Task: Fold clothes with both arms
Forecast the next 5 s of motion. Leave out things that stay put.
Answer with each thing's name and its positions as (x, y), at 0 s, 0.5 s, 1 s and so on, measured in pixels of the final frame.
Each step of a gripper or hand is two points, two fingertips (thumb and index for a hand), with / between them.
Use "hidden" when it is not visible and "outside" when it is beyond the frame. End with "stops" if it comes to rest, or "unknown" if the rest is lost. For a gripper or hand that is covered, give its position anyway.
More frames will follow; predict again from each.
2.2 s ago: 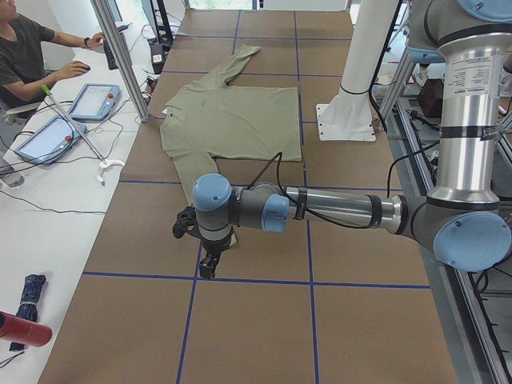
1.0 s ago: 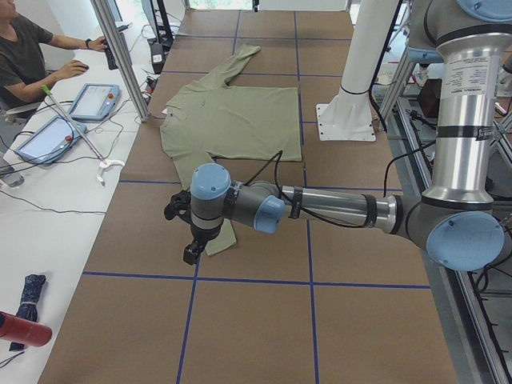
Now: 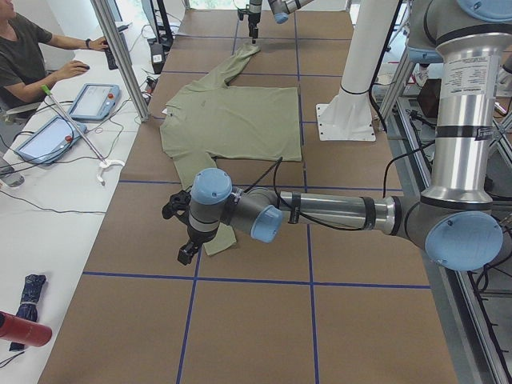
robot's right gripper: (255, 45)/(252, 38) (254, 49)/(251, 42) (254, 50)/(251, 43) (254, 50)/(252, 46) (253, 51)/(252, 48) (250, 51)/(250, 50) (244, 46)/(244, 46) (229, 47)/(229, 47) (210, 71)/(210, 70) (211, 102)/(211, 102) (214, 119)/(214, 119)

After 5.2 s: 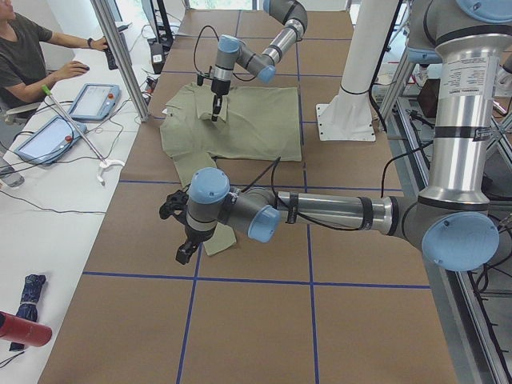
hand on the left: (82, 74)/(90, 69) (82, 74)/(89, 69) (82, 74)/(89, 69) (82, 74)/(89, 69) (82, 74)/(89, 69) (82, 74)/(89, 69) (82, 74)/(90, 69) (82, 74)/(90, 69) (67, 77)/(73, 75) (53, 80)/(58, 82) outside
hand on the right: (105, 49)/(110, 45) (105, 53)/(110, 49) (105, 57)/(110, 53) (106, 60)/(110, 56) (106, 60)/(111, 56) (106, 61)/(111, 57) (105, 61)/(111, 57) (105, 60)/(111, 56) (81, 63)/(86, 60) (58, 69)/(63, 67) (57, 75)/(62, 72)
robot's left gripper: (186, 259)/(204, 237) (186, 260)/(205, 238) (185, 260)/(201, 236) (197, 246)/(204, 222) (212, 242)/(211, 220) (218, 251)/(215, 230) (221, 255)/(219, 234) (223, 257)/(221, 236) stops
robot's right gripper: (215, 122)/(215, 122) (223, 133)/(222, 129) (222, 129)/(223, 121) (220, 103)/(222, 93) (219, 76)/(219, 67) (224, 61)/(223, 53) stops

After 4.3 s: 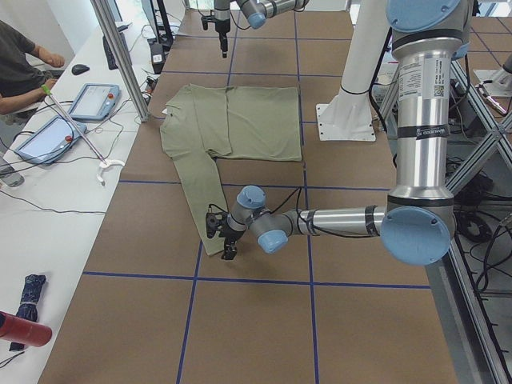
olive green long-sleeve shirt: (224, 138) (224, 138) (224, 138) (224, 138) (224, 138) (224, 138) (224, 138) (224, 135) (225, 130) (227, 126) (228, 122)
hand on the right: (58, 66)/(63, 64) (57, 72)/(62, 70) (56, 78)/(61, 76) (55, 84)/(60, 81) stops
robot's left gripper: (223, 257)/(221, 237) (223, 256)/(221, 238) (223, 255)/(221, 239) (222, 254)/(221, 238) (222, 254)/(221, 239) (222, 249)/(221, 242) (222, 243)/(222, 242) (220, 218)/(220, 218) (199, 169)/(199, 168) (188, 109)/(188, 108) (207, 69)/(207, 69)
robot's right gripper: (226, 59)/(224, 51) (226, 59)/(224, 51) (227, 58)/(225, 50) (227, 58)/(225, 50) (227, 58)/(225, 50) (226, 57)/(224, 49) (226, 56)/(224, 49) (228, 55)/(226, 47) (237, 48)/(236, 41) (246, 43)/(245, 36) (246, 42)/(245, 34)

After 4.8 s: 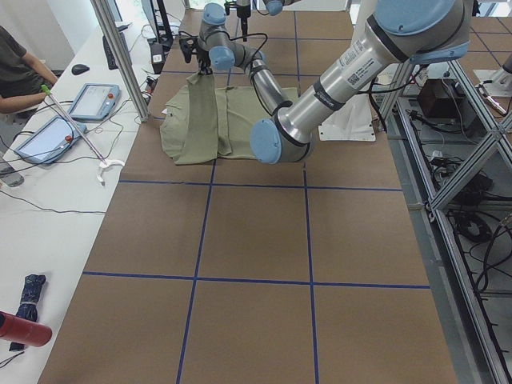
hand on the right: (55, 84)/(60, 82) (55, 84)/(60, 82) (55, 84)/(60, 82) (55, 84)/(60, 82) (55, 84)/(60, 82) (43, 72)/(46, 68) (4, 33)/(3, 27) outside outside (56, 83)/(61, 81) (56, 84)/(60, 81)
robot's left gripper: (201, 75)/(201, 74) (209, 73)/(209, 73) (222, 76)/(221, 75) (235, 84)/(231, 75) (231, 98)/(226, 83) (230, 117)/(228, 101) (241, 134)/(242, 118) (248, 134)/(248, 118) (249, 131)/(249, 114) stops
robot's right gripper: (246, 43)/(245, 35) (246, 42)/(245, 34) (245, 42)/(245, 35) (244, 42)/(244, 35) (244, 46)/(245, 39) (255, 61)/(256, 55) (274, 79)/(275, 71) (288, 89)/(287, 80) (291, 92)/(290, 83) (294, 93)/(293, 84) (295, 93)/(294, 86)

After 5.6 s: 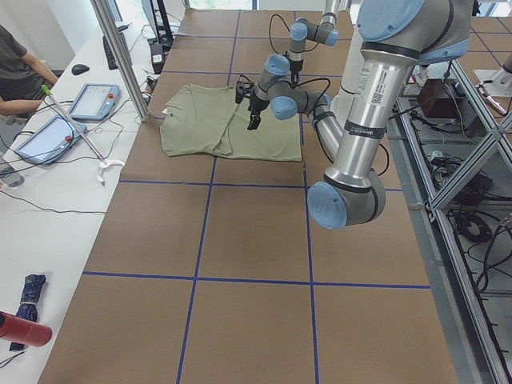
olive green long-sleeve shirt: (230, 122) (230, 122) (230, 122) (230, 122) (230, 122) (230, 122) (231, 121) (231, 120) (238, 118) (251, 113) (262, 110)
robot's left gripper: (249, 129)/(250, 112) (249, 131)/(250, 114) (265, 143)/(263, 127) (287, 152)/(283, 137) (294, 162)/(290, 147) (298, 165)/(293, 152) (297, 163)/(293, 155) (295, 158)/(295, 157) (299, 145)/(299, 145) (320, 130)/(320, 129) (329, 120)/(328, 120)
robot's right gripper: (294, 92)/(294, 90) (296, 90)/(296, 90) (294, 87)/(294, 87) (292, 85)/(292, 85) (291, 85)/(291, 85) (291, 85)/(291, 84) (290, 84)/(290, 84) (289, 82)/(289, 82) (293, 72)/(293, 72) (311, 53)/(311, 53) (314, 49)/(314, 49)

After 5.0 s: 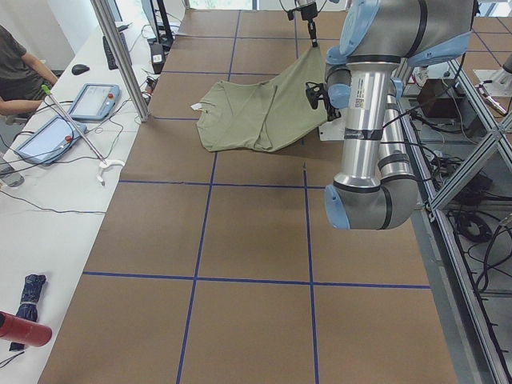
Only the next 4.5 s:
olive green long-sleeve shirt: (263, 110) (253, 112) (244, 114) (240, 115) (238, 116) stops
robot's left gripper: (329, 121)/(329, 120) (303, 116)/(303, 116) (266, 115)/(266, 115) (231, 123)/(231, 123) (217, 139)/(217, 139) (214, 142)/(214, 142) (213, 143)/(213, 142) (213, 144)/(213, 144) (212, 142)/(212, 141) (213, 145)/(211, 138)
robot's right gripper: (315, 48)/(315, 48) (291, 52)/(291, 52) (265, 55)/(266, 55) (245, 61)/(245, 60) (232, 68)/(232, 68) (225, 72)/(225, 72) (223, 73)/(223, 73) stops

